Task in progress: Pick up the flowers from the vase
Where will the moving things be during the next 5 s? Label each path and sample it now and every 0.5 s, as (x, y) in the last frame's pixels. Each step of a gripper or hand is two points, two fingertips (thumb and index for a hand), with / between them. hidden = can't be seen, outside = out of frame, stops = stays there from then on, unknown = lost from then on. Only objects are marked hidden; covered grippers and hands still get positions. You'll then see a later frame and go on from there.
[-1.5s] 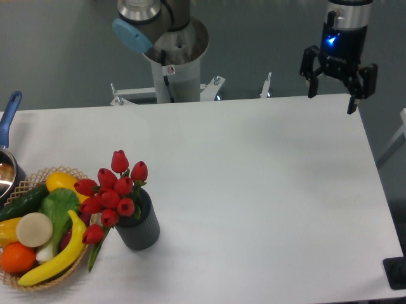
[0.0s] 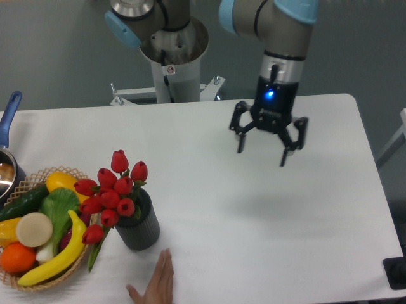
red tulip bouquet: (112, 199) (110, 205) (107, 216) (107, 217) (107, 217) (107, 217) (107, 217) (105, 217) (106, 219) (103, 212) (101, 199)
dark grey ribbed vase: (136, 220) (133, 224) (129, 231) stops
human hand: (128, 286)/(162, 251) (117, 257)/(155, 228) (119, 256)/(152, 229) outside outside outside outside outside outside outside outside
gripper: (281, 163)/(242, 152) (250, 177)/(213, 160) (219, 185)/(185, 163) (193, 196)/(163, 170) (168, 213)/(142, 183) (147, 225)/(124, 193) (136, 233)/(114, 199) (123, 233)/(109, 210) (123, 229)/(113, 214) (118, 224)/(106, 208) (111, 215)/(96, 197)

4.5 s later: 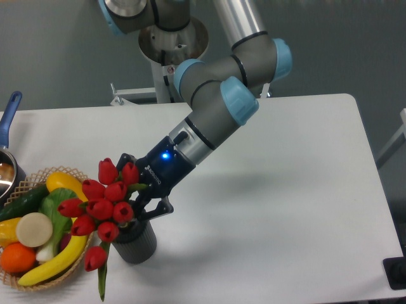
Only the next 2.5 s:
red tulip bouquet: (103, 212) (101, 199) (116, 185) (213, 170) (308, 159) (341, 155)
gripper: (118, 224)/(106, 208) (111, 215)/(96, 197) (116, 201)/(98, 183) (217, 185)/(194, 171) (314, 176)/(290, 166) (338, 167)/(314, 159)

